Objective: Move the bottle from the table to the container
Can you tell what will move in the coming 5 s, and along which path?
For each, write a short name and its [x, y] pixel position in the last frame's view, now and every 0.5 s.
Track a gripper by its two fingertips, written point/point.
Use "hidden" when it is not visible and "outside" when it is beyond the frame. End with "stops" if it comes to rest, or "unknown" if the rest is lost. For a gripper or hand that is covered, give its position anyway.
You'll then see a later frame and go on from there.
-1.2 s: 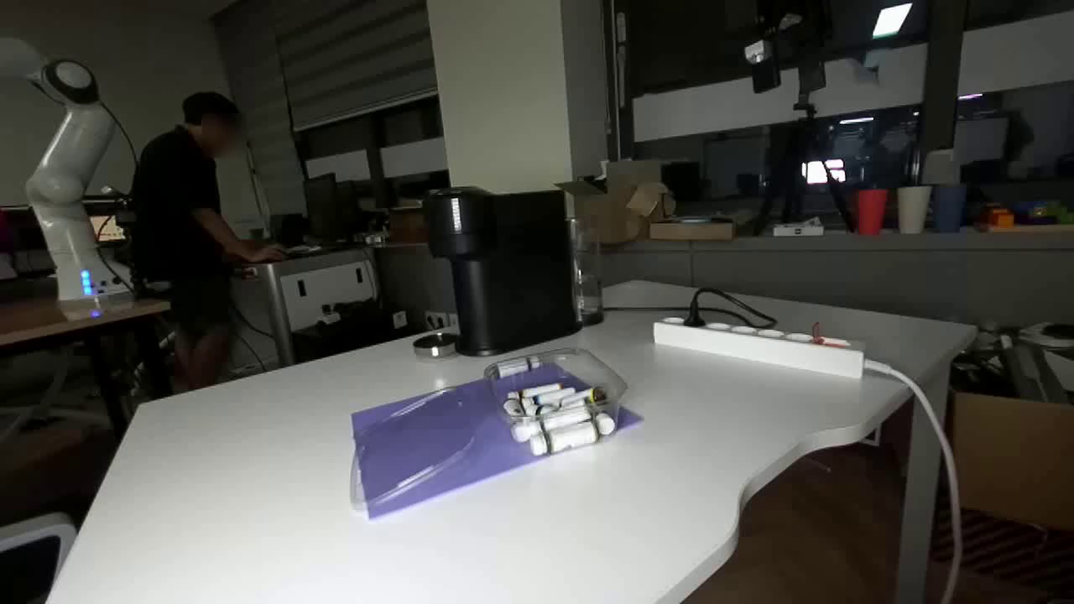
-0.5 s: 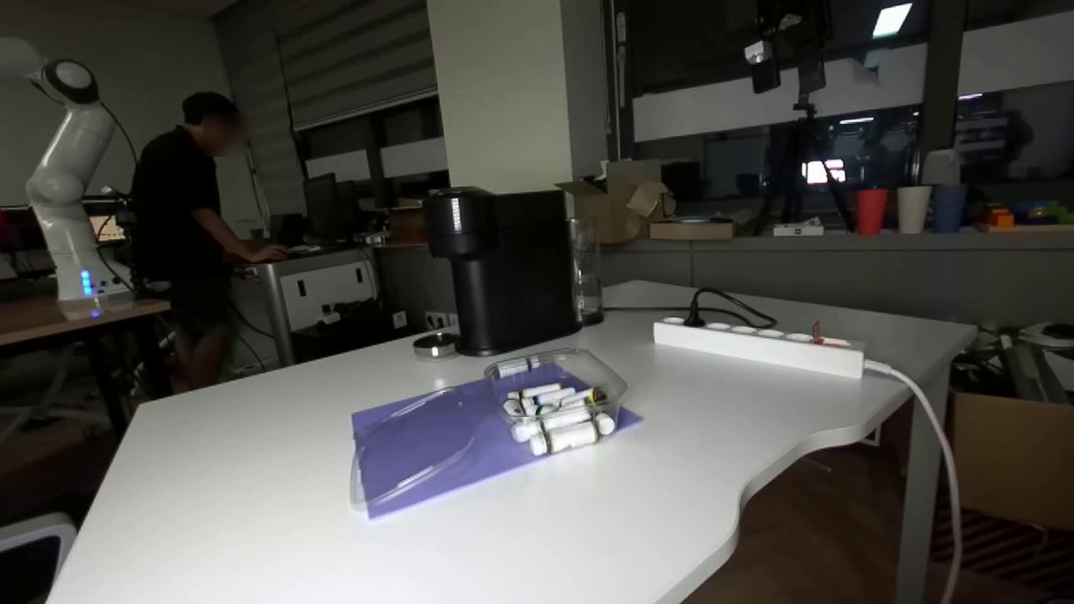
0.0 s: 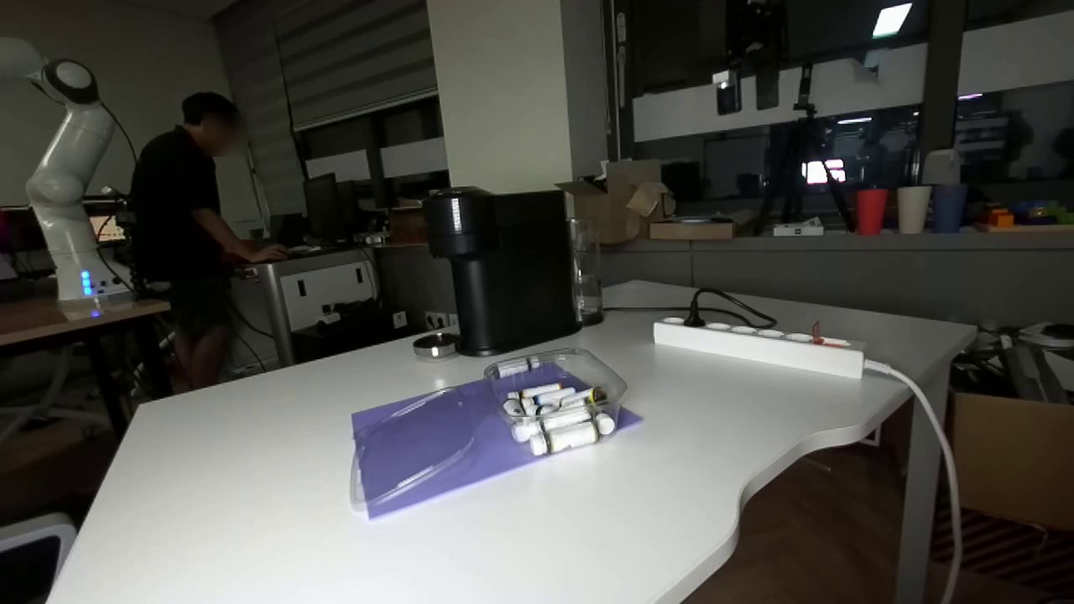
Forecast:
small white bottle: [517, 366] [517, 366] [517, 366] [517, 366] [517, 366] [517, 366] [517, 366] [517, 366] [517, 366] [523, 349] [532, 326]
black robot gripper: [730, 112]/[767, 107] [689, 161]/[707, 155] [648, 210]/[647, 202] [643, 218]/[639, 210] [615, 237]/[609, 229] [566, 283]/[556, 273] [518, 333]/[505, 321] [523, 353]/[509, 339] [524, 376]/[509, 361] [528, 361]/[516, 348] [534, 332]/[526, 323]

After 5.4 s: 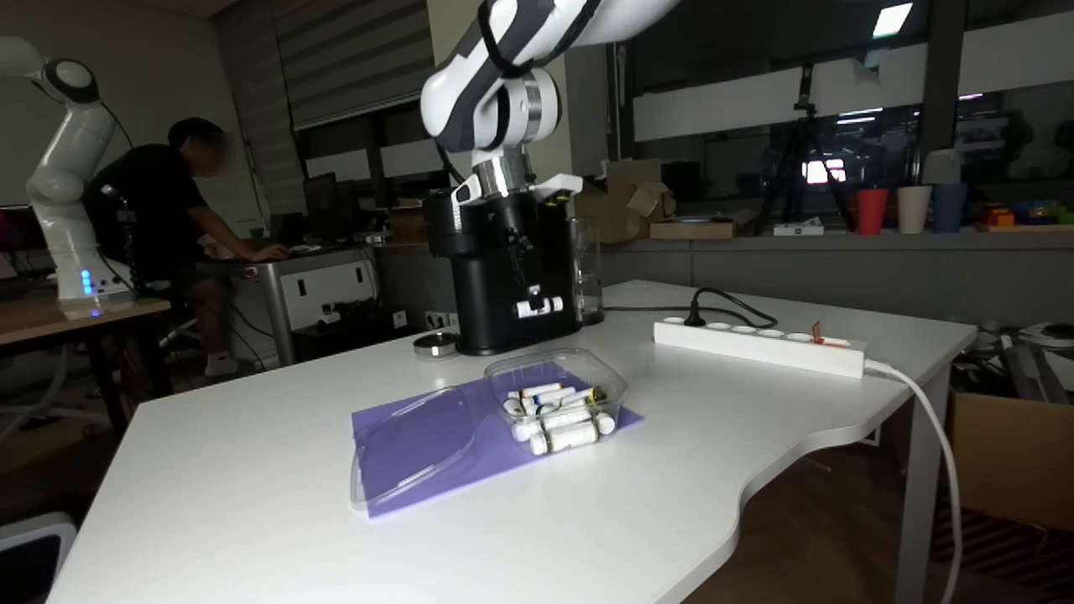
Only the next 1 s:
small white bottle: [539, 307] [566, 251] [542, 297]
black robot gripper: [539, 309]/[534, 302] [562, 251]/[557, 246] [540, 295]/[537, 290]

